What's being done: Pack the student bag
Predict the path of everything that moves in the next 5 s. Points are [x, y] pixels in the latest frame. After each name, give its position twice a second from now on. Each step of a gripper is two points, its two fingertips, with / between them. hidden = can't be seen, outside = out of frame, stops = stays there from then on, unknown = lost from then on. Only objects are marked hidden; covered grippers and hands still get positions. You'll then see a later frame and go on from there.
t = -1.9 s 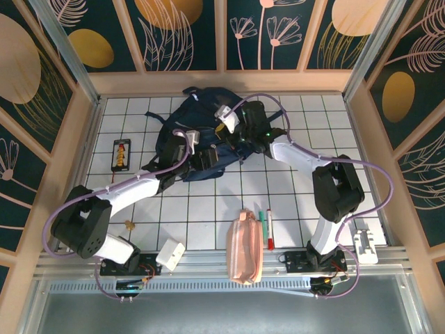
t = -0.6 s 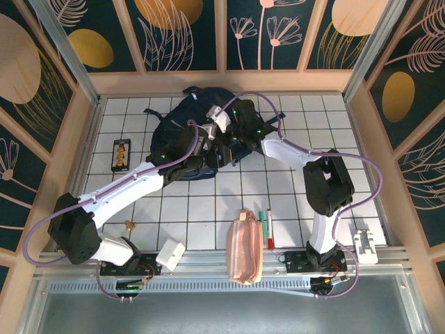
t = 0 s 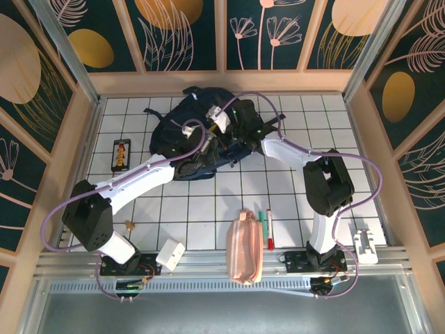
navy blue backpack: [202, 134] [202, 134] [201, 134] [203, 134] [207, 136] [216, 141] [216, 141] [216, 141] [216, 141] [216, 140] [214, 138]
robot's left gripper: [200, 155]/[212, 153] [197, 150]/[207, 148] [196, 153]/[200, 152] [195, 154]/[195, 154] [176, 149]/[176, 149] [183, 154]/[195, 157] [204, 167]/[212, 174] [204, 163]/[211, 166] [206, 167]/[210, 169] [209, 168]/[209, 168] [188, 159]/[188, 159]
robot's right gripper: [207, 134]/[207, 134] [206, 135]/[206, 135] [205, 136]/[205, 136] [205, 137]/[205, 137] [217, 137]/[217, 137] [234, 141]/[234, 141] [233, 141]/[233, 141] [233, 141]/[233, 141] [233, 142]/[233, 142] [233, 143]/[233, 143] [239, 147]/[239, 145]

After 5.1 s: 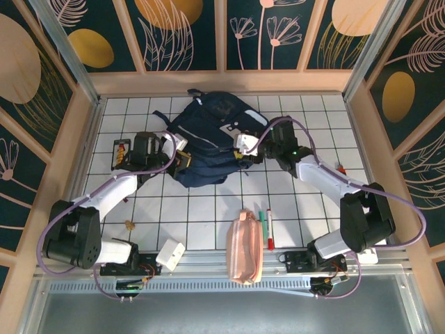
navy blue backpack: [213, 138] [217, 143] [218, 143] [221, 143] [227, 145] [230, 146] [232, 151] [234, 155] stops
robot's left gripper: [189, 158]/[189, 158] [197, 162]/[197, 162] [202, 161]/[202, 161] [201, 153]/[202, 153] [191, 148]/[191, 148] [196, 149]/[196, 150] [199, 149]/[199, 149] [192, 132]/[192, 132] [192, 140]/[192, 140] [187, 121]/[194, 125] [181, 119]/[194, 142]
robot's right gripper: [235, 152]/[237, 141] [212, 162]/[214, 146] [213, 154]/[216, 139] [222, 144]/[222, 143] [242, 143]/[242, 141] [215, 150]/[219, 137] [211, 140]/[211, 139] [231, 132]/[231, 131] [234, 140]/[234, 139] [232, 140]/[233, 139] [229, 130]/[229, 129]

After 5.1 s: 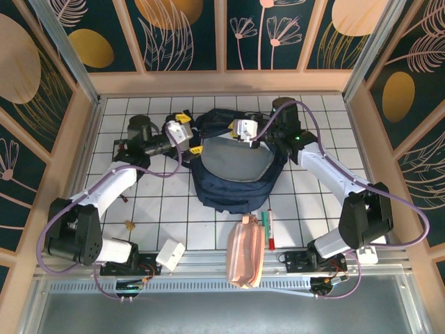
navy blue backpack: [236, 157] [236, 157] [226, 150] [216, 143] [208, 139] [207, 140] [207, 140] [206, 140] [207, 142] stops
pink pencil case: [245, 252] [245, 252] [245, 252] [245, 252] [245, 252] [245, 252] [244, 251] [233, 216] [216, 146] [208, 134] [208, 127]
robot's left gripper: [190, 121]/[201, 146] [212, 106]/[219, 131] [222, 118]/[222, 119] [207, 99]/[208, 101] [185, 100]/[187, 101] [190, 104]/[191, 105] [190, 105]/[191, 106] [191, 106]/[192, 107] [193, 107]/[194, 108] [195, 111]/[197, 112] [192, 112]/[194, 113]
robot's right gripper: [228, 131]/[229, 129] [227, 130]/[227, 129] [224, 123]/[225, 122] [214, 131]/[229, 105] [222, 182]/[239, 184] [247, 244]/[267, 246] [251, 250]/[261, 251] [234, 223]/[234, 223] [229, 151]/[229, 151] [218, 135]/[218, 135] [216, 123]/[219, 139]

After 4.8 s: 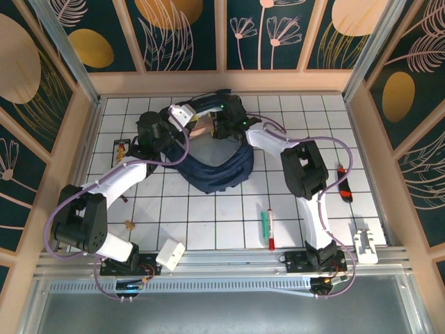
navy blue backpack: [209, 143] [210, 144] [209, 145] [212, 142] [221, 135] [230, 131] [230, 130] [229, 130] [229, 131] [226, 133] [224, 136]
robot's left gripper: [194, 114]/[195, 115] [189, 107]/[202, 119] [138, 116]/[155, 115] [160, 126]/[174, 123] [172, 140]/[183, 138] [172, 130]/[184, 142] [188, 129]/[187, 143] [202, 133]/[201, 142] [202, 137]/[202, 137] [205, 141]/[205, 142] [207, 144]/[207, 144]
robot's right gripper: [211, 117]/[212, 130] [227, 112]/[236, 122] [222, 129]/[239, 128] [233, 152]/[251, 164] [262, 125]/[262, 125] [269, 104]/[282, 111] [232, 146]/[244, 156] [230, 144]/[240, 154] [222, 152]/[233, 159] [235, 143]/[241, 144] [220, 145]/[228, 143]

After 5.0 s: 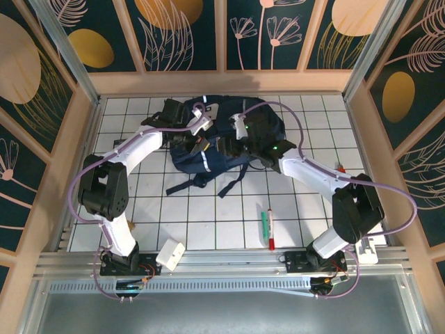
navy blue backpack: [224, 136] [225, 136] [225, 136] [224, 136] [219, 135] [216, 130] [212, 125] [213, 125] [213, 125] [210, 128] [211, 130]
robot's left gripper: [207, 144]/[207, 144] [209, 145]/[209, 145] [208, 145]/[208, 145] [209, 146]/[209, 146] [201, 144]/[201, 144] [184, 123]/[187, 127] [179, 116]/[189, 129] [203, 133]/[205, 150] [207, 132]/[207, 149] [218, 137]/[217, 148] [217, 144]/[216, 145]
robot's right gripper: [219, 145]/[227, 143] [215, 145]/[223, 143] [218, 144]/[218, 144] [225, 145]/[225, 145] [248, 146]/[248, 146] [238, 153]/[238, 153] [232, 155]/[239, 154] [223, 155]/[231, 155] [225, 154]/[225, 154] [222, 152]/[222, 152] [245, 146]/[245, 146]

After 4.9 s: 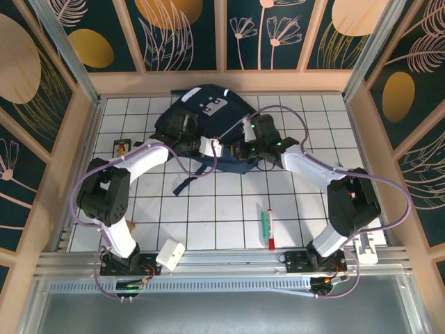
navy blue backpack: [209, 129] [218, 133] [226, 137] [230, 140] [229, 139] [228, 138] [223, 137] [217, 137] [211, 136] stops
robot's left gripper: [217, 143]/[217, 144] [213, 148]/[213, 149] [193, 113]/[196, 126] [190, 139]/[193, 160] [204, 141]/[203, 156] [205, 148]/[205, 148] [202, 141]/[202, 141] [196, 145]/[196, 145] [192, 154]/[192, 154] [194, 155]/[194, 164] [201, 127]/[202, 139]
robot's right gripper: [234, 150]/[234, 150] [258, 144]/[258, 144] [233, 157]/[233, 157] [216, 163]/[216, 163] [214, 162]/[214, 162] [217, 157]/[217, 157] [235, 149]/[235, 149] [252, 151]/[252, 151] [251, 138]/[251, 138] [262, 127]/[267, 128] [256, 131]/[260, 121]

